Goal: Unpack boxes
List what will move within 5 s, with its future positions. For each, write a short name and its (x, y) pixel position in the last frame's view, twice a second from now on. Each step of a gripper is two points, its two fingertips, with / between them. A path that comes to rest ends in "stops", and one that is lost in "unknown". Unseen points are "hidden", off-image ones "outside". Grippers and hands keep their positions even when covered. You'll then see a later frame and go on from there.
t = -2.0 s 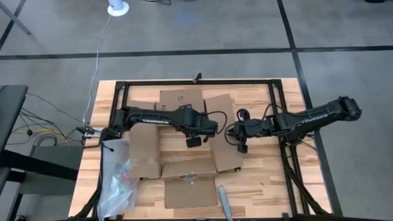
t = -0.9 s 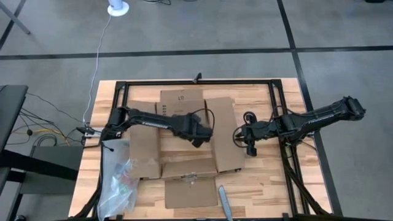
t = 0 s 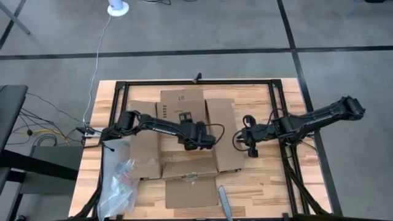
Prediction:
open cardboard box: (186, 147) (186, 147) (183, 142) (184, 143) (184, 142) (183, 141) (182, 141) (182, 149) stops
clear zip bag with colorful items: (118, 179) (118, 179) (120, 178) (120, 178) (120, 178) (120, 178) (120, 181) (126, 198) (127, 201) stops
left gripper: (188, 127)/(185, 126) (189, 126)/(185, 125) (182, 118)/(179, 117) (181, 109)/(178, 108) (183, 106)/(180, 104) (177, 96)/(175, 94) (173, 85)/(170, 83) (171, 97)/(169, 94) (173, 97)/(169, 94) (174, 94)/(170, 90) (171, 127)/(170, 123)
right gripper: (236, 139)/(236, 141) (235, 139)/(235, 141) (235, 139)/(235, 141) (230, 134)/(230, 138) (211, 138)/(211, 141) (205, 147)/(206, 153) (207, 152)/(209, 156) (209, 153)/(210, 156) (221, 162)/(223, 166) (236, 173)/(239, 178) (228, 180)/(234, 186)

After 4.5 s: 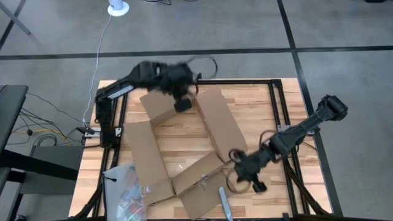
gray utility knife: (225, 204) (225, 204) (225, 204) (224, 203) (221, 200) (219, 198) (241, 176) (263, 153) stops
left gripper: (174, 94)/(170, 90) (171, 127)/(170, 123) (168, 159)/(170, 157) (167, 166)/(170, 163) (167, 166)/(170, 164) (167, 166)/(170, 164) (169, 165)/(172, 163) (171, 165)/(174, 162) (173, 149)/(175, 145) (175, 133)/(176, 127) (177, 111)/(173, 104)
right gripper: (236, 173)/(239, 178) (228, 180)/(234, 186) (220, 187)/(229, 195) (218, 189)/(226, 196) (217, 190)/(224, 195) (216, 192)/(222, 194) (239, 171)/(241, 175) (262, 151)/(259, 157) (251, 152)/(251, 159) (241, 153)/(243, 161) (230, 154)/(235, 163)

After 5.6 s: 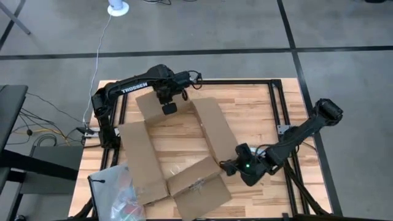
open cardboard box: (179, 153) (179, 152) (180, 150) (181, 149) (181, 149) (181, 149) (181, 149) (186, 149) (195, 148) (201, 146) (200, 146)
left gripper: (169, 103)/(167, 101) (170, 103)/(168, 101) (171, 107)/(169, 105) (173, 105)/(169, 101) (174, 98)/(166, 92) (171, 89)/(158, 85) (170, 95)/(157, 93) (167, 101)/(164, 99) (168, 111)/(165, 108) (169, 122)/(166, 120) (168, 128)/(166, 126)
right gripper: (231, 162)/(233, 165) (230, 159)/(232, 162) (231, 149)/(233, 152) (234, 140)/(236, 143) (236, 135)/(238, 138) (237, 138)/(239, 141) (238, 143)/(240, 146) (239, 150)/(241, 153) (239, 136)/(241, 140) (239, 122)/(239, 125) (237, 114)/(237, 117)

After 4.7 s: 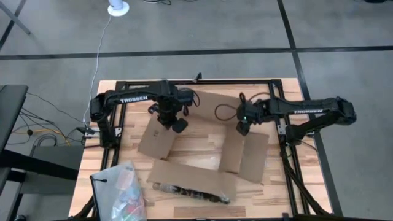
left gripper: (169, 128)/(166, 126) (168, 127)/(166, 125) (168, 122)/(165, 121) (165, 121)/(161, 116) (164, 109)/(155, 103) (174, 104)/(163, 98) (198, 119)/(192, 112) (209, 129)/(206, 122) (214, 134)/(212, 128) (220, 136)/(219, 129) (213, 133)/(212, 126)
right gripper: (238, 115)/(238, 118) (236, 113)/(236, 116) (235, 114)/(235, 117) (234, 116)/(234, 119) (235, 118)/(235, 122) (239, 119)/(240, 125) (246, 118)/(248, 127) (247, 128)/(251, 138) (245, 141)/(251, 151) (241, 144)/(247, 154) (241, 145)/(247, 155)

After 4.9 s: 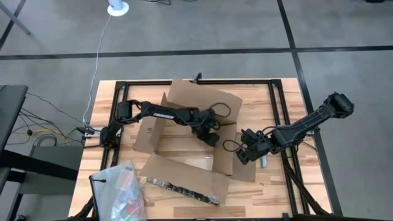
open cardboard box: (194, 144) (195, 143) (195, 143) (196, 142) (196, 143) (196, 141) (195, 136) (196, 135) (197, 134) (195, 134) (187, 135)
gray utility knife: (263, 152) (263, 152) (263, 152) (263, 152) (263, 152) (264, 152) (264, 152) (264, 153) (265, 153) (267, 154) (271, 157)
left gripper: (212, 133)/(211, 126) (215, 136)/(215, 128) (218, 139)/(218, 130) (220, 141)/(222, 131) (222, 142)/(225, 132) (219, 140)/(224, 130) (214, 137)/(220, 128) (216, 136)/(221, 127) (218, 136)/(222, 127) (223, 134)/(226, 126) (230, 132)/(232, 124)

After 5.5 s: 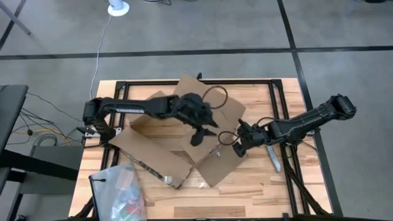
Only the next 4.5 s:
open cardboard box: (183, 136) (183, 137) (186, 138) (189, 139) (193, 141) (194, 141) (194, 146) (192, 145) stops
left gripper: (217, 135)/(219, 127) (204, 127)/(206, 119) (206, 133)/(207, 125) (214, 145)/(215, 137) (222, 157)/(223, 150) (233, 153)/(236, 147) (235, 160)/(238, 153) (221, 154)/(224, 146) (206, 147)/(210, 139) (184, 149)/(188, 140)
right gripper: (237, 137)/(241, 147) (237, 138)/(241, 148) (235, 136)/(239, 146) (233, 134)/(236, 143) (231, 131)/(233, 140) (239, 135)/(243, 144) (243, 135)/(247, 145) (245, 135)/(249, 144) (246, 134)/(251, 143) (248, 131)/(253, 140)

